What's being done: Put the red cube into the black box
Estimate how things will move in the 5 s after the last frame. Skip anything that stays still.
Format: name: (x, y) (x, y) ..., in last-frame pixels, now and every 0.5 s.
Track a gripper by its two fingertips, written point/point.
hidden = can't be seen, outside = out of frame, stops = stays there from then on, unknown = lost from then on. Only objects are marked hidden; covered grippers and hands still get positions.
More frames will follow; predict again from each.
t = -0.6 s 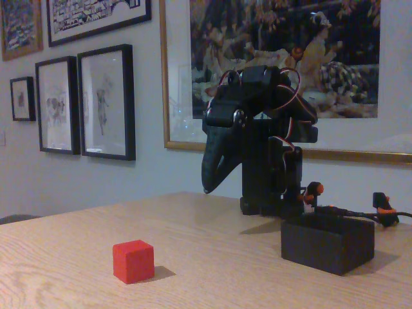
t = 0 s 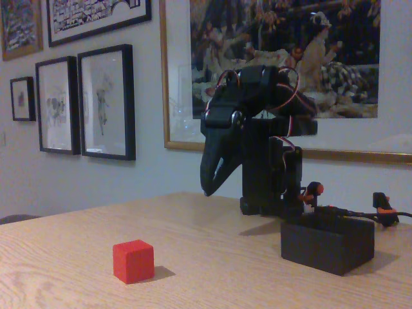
red cube: (133, 261) (133, 261) (133, 261) (134, 261) (136, 259) (168, 243) (233, 221) (298, 199) (326, 198) (324, 204) (321, 203)
black robot gripper: (207, 196)/(209, 194) (167, 199)/(191, 204) (128, 203)/(172, 214) (117, 231)/(164, 239) (118, 258)/(159, 260) (153, 246)/(185, 245) (218, 223)/(250, 225) (283, 201)/(316, 204) (311, 199)/(343, 203) (310, 206)/(341, 209) (307, 206)/(337, 209)

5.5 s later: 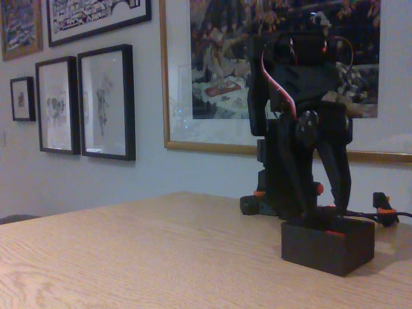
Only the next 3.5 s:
black robot gripper: (310, 216)/(341, 214) (249, 166)/(257, 165) (209, 186)/(212, 185) (206, 198)/(209, 197) stops

